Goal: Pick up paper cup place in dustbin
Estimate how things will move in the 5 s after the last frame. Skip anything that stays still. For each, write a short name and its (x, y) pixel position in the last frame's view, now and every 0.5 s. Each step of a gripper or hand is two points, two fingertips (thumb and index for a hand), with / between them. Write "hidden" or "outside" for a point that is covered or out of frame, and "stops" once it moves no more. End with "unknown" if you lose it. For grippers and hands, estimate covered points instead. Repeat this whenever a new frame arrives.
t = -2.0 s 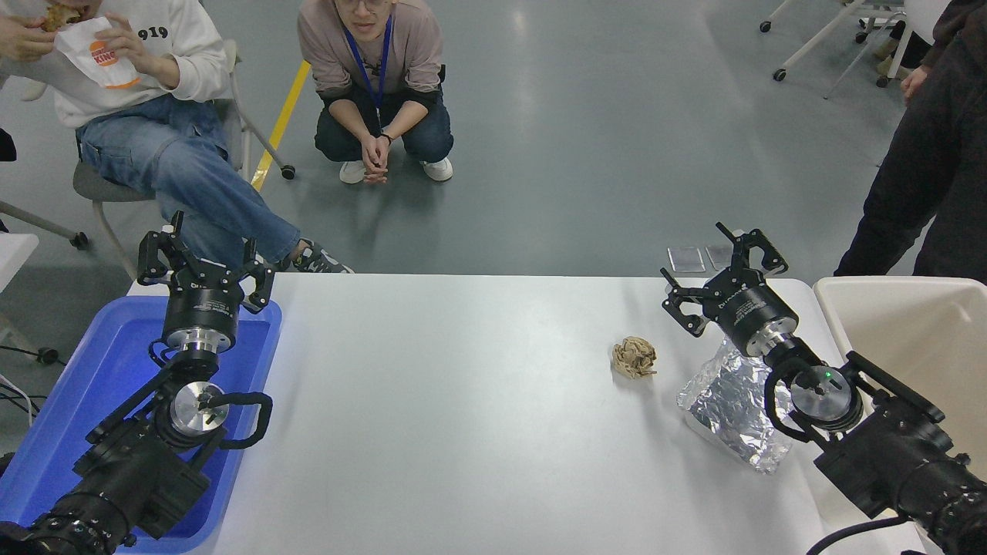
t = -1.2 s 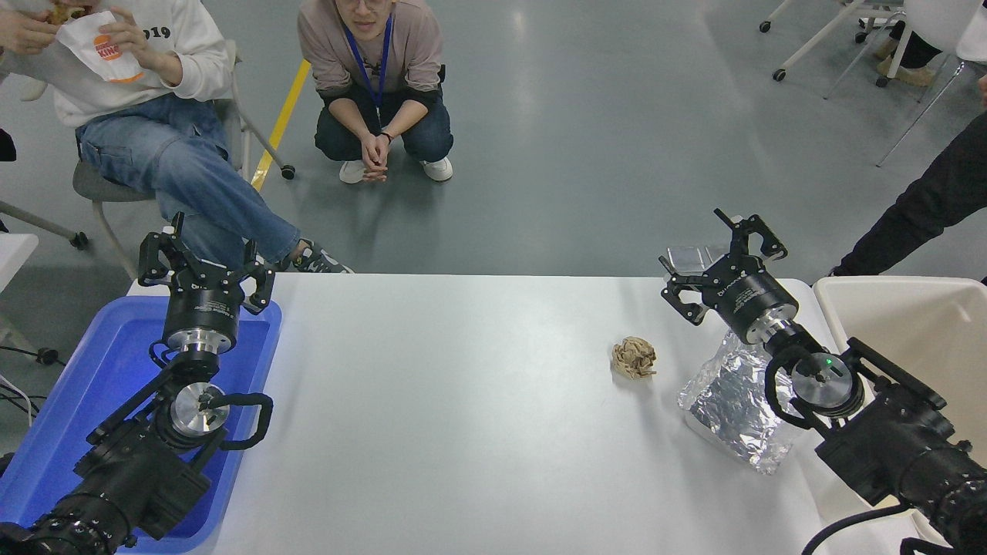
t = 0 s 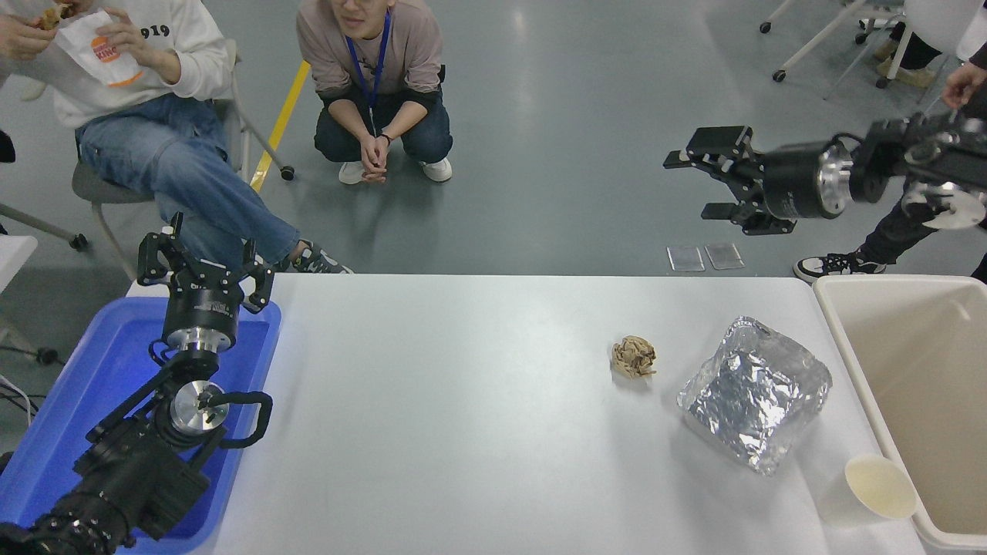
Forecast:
seated person's left hand: (42, 20)/(54, 34) (42, 17)/(56, 28) (34, 29)/(47, 42) (59, 65)/(66, 80) (65, 74)/(71, 91) (70, 160)/(77, 173) (83, 139)/(90, 151) (45, 53)/(55, 76) (61, 121)/(55, 133) (82, 144)/(70, 152) outside
seated person's right hand: (111, 12)/(96, 31) (111, 11)/(96, 29) (108, 20)/(96, 40) (122, 73)/(111, 99) (140, 94)/(126, 119) (137, 88)/(125, 109) (116, 85)/(105, 105) (96, 94)/(84, 111) (85, 139)/(71, 158) (96, 151)/(84, 171) (96, 152)/(84, 174)
robot's right gripper: (669, 165)/(704, 212) (619, 228)/(679, 240) (620, 285)/(688, 273) (629, 313)/(703, 301) (698, 343)/(785, 341) (762, 348)/(854, 350) (912, 416)/outside (900, 490)/(980, 495) (896, 492)/(972, 498) (894, 493)/(930, 496) (900, 496)/(900, 496)

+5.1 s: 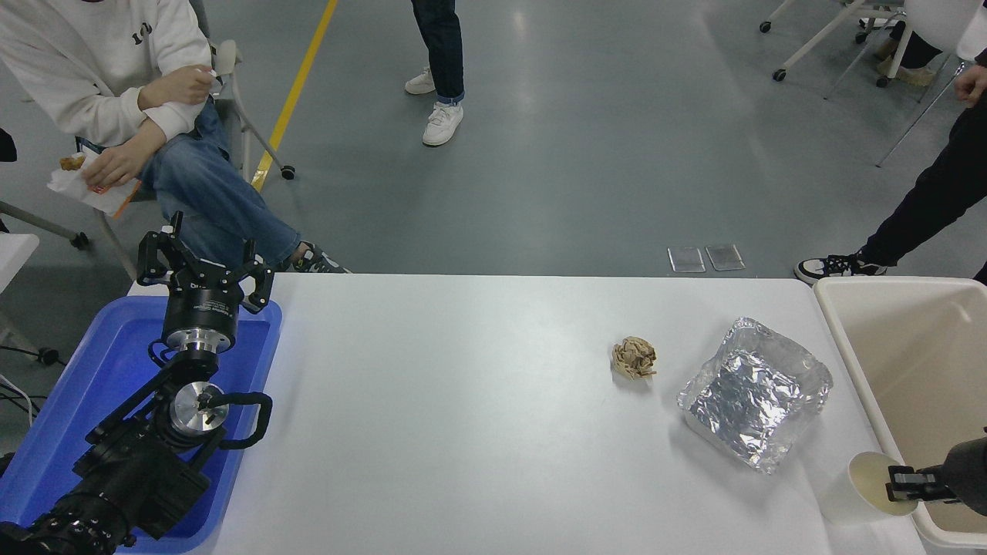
white paper cup: (870, 489) (914, 426) (955, 339) (978, 299) (981, 302) hidden (973, 416) hidden hidden hidden hidden
seated person's right hand: (96, 153)/(83, 174) (96, 150)/(83, 171) (95, 150)/(82, 172) (96, 150)/(83, 171) (96, 150)/(82, 171) (97, 150)/(84, 171) (97, 150)/(85, 171) (96, 150)/(83, 171) (96, 150)/(83, 171) (107, 144)/(95, 165) (134, 138)/(126, 161)
robot's right gripper: (899, 495)/(899, 495) (932, 452)/(932, 452) outside outside outside outside outside outside (938, 351)/outside (878, 300)/(955, 309) (799, 294)/(878, 285)

